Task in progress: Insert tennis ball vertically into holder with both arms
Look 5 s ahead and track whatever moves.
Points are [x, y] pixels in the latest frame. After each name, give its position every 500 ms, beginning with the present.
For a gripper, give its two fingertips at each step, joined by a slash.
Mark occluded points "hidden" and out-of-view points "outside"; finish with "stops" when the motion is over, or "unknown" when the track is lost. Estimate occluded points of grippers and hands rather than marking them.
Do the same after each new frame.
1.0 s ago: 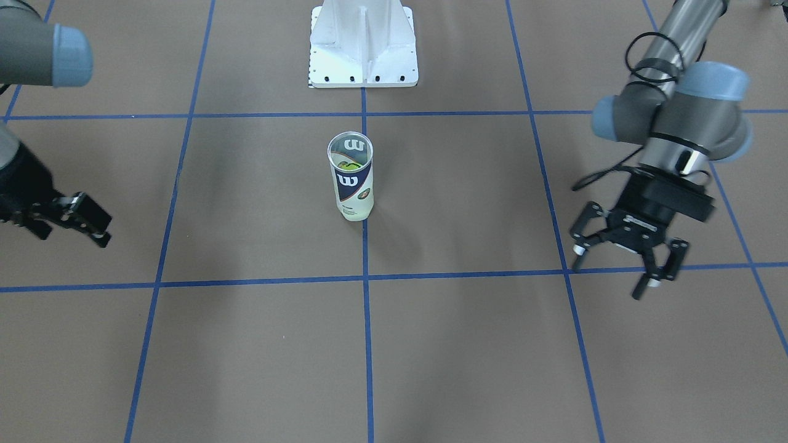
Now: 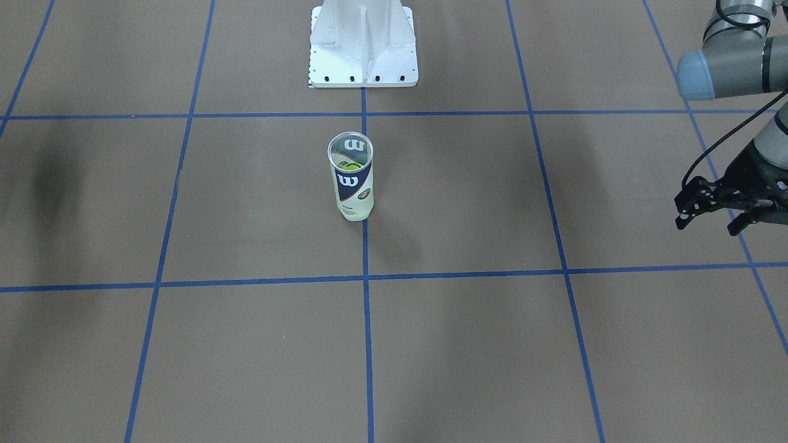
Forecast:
robot's left gripper: [729, 234]/[679, 227] [750, 199]/[706, 194] outside/[769, 190] outside outside/[776, 179] outside/[776, 173] outside outside outside outside outside

